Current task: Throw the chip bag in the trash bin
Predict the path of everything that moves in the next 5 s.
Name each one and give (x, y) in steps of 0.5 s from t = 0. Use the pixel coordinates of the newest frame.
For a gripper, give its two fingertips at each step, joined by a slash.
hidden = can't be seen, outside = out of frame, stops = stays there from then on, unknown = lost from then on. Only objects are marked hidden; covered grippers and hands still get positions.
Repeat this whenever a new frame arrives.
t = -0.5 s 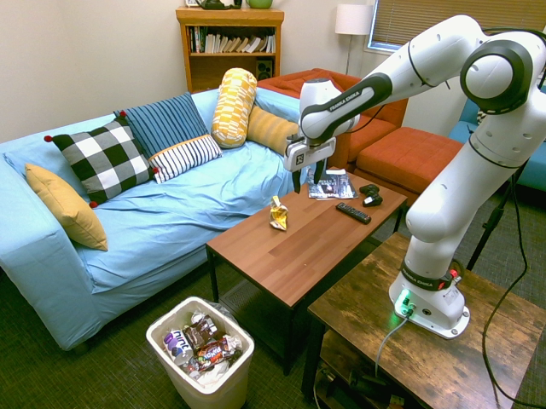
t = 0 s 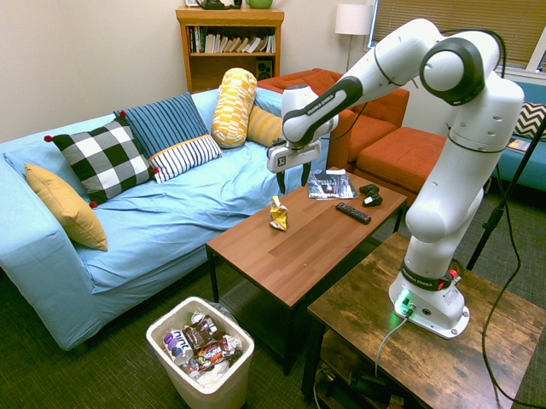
yellow chip bag: (278, 214) (278, 214) (277, 215) (277, 215) (276, 215) (280, 214) (286, 207) (272, 196) (235, 224) (215, 265) (207, 292)
robot gripper: (283, 194)/(303, 186) (279, 201)/(299, 193) (276, 208)/(295, 200) (273, 212)/(290, 206) (272, 211)/(284, 208) (279, 210)/(284, 208) (284, 204)/(287, 202) (269, 192)/(272, 190) (233, 221)/(235, 220) (212, 264)/(214, 262) (203, 291)/(206, 289)

